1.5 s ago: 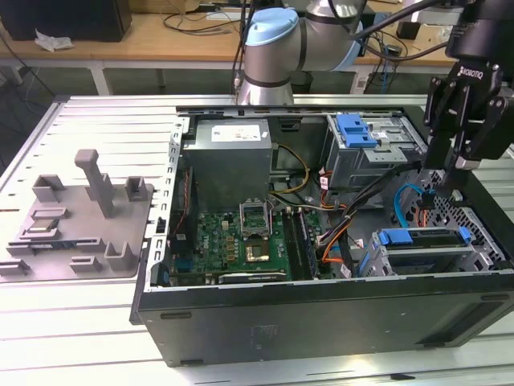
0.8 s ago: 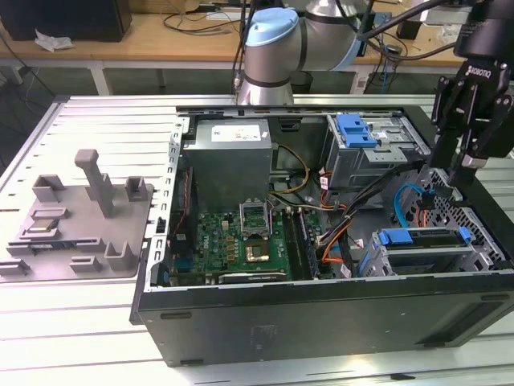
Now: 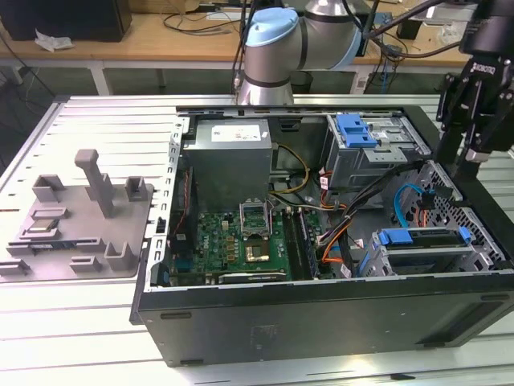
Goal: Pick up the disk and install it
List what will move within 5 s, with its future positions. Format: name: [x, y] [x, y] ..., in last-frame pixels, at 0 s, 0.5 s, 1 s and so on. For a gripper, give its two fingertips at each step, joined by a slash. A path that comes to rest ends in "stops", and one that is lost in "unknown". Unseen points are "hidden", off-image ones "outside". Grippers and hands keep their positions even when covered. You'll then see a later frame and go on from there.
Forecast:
gripper: [444, 163]/[461, 179] [436, 153]/[452, 167] [440, 152]/[455, 165] [441, 157]/[454, 168] [442, 160]/[453, 169] [440, 160]/[448, 169] [446, 163]/[454, 171] [445, 167]/[454, 175] [444, 169]/[452, 177] stops

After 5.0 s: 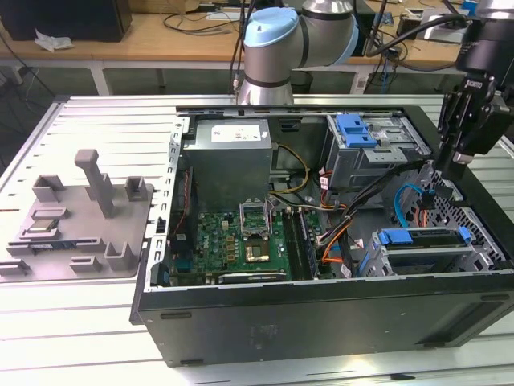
gripper: [442, 171]/[450, 179] [443, 173]/[452, 181] [441, 175]/[450, 183] [438, 176]/[447, 183] [440, 177]/[449, 184] [440, 178]/[449, 185] [439, 179]/[449, 186] [439, 179]/[448, 187] [439, 181]/[449, 189] stops

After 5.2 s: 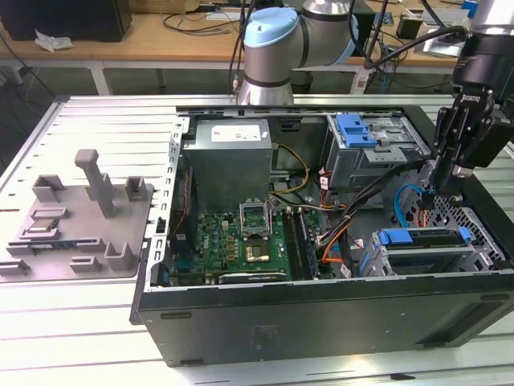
black SATA power connector: [443, 192] [443, 192] [443, 192] [441, 194] [441, 194] [437, 192] [433, 190] [428, 188] stops
gripper: [439, 185]/[449, 193] [440, 187]/[447, 193] [439, 188]/[447, 193] [441, 190]/[444, 192] [441, 190]/[443, 192] [438, 189]/[440, 190] [435, 185]/[437, 187] [431, 182]/[433, 183] stops

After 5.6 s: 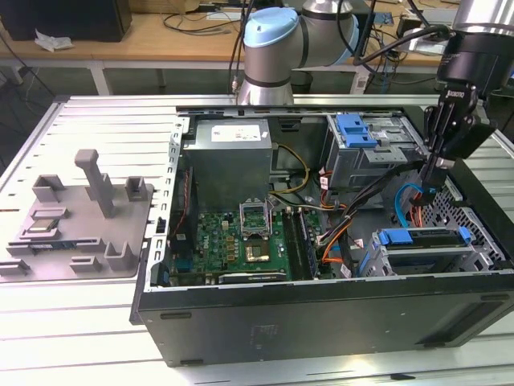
black SATA power connector: [427, 188] [427, 190] [427, 193] [428, 197] [430, 201] [432, 203] [434, 205] [436, 206] [437, 208] [439, 209] [440, 211]
gripper: [431, 182]/[434, 183] [430, 184]/[433, 186] [430, 188]/[432, 190] [431, 191]/[434, 194] [435, 197]/[437, 200] [436, 199]/[438, 202] [437, 201]/[439, 204] [438, 202]/[440, 205] [439, 204]/[441, 207] [441, 205]/[443, 208] [442, 207]/[444, 210]

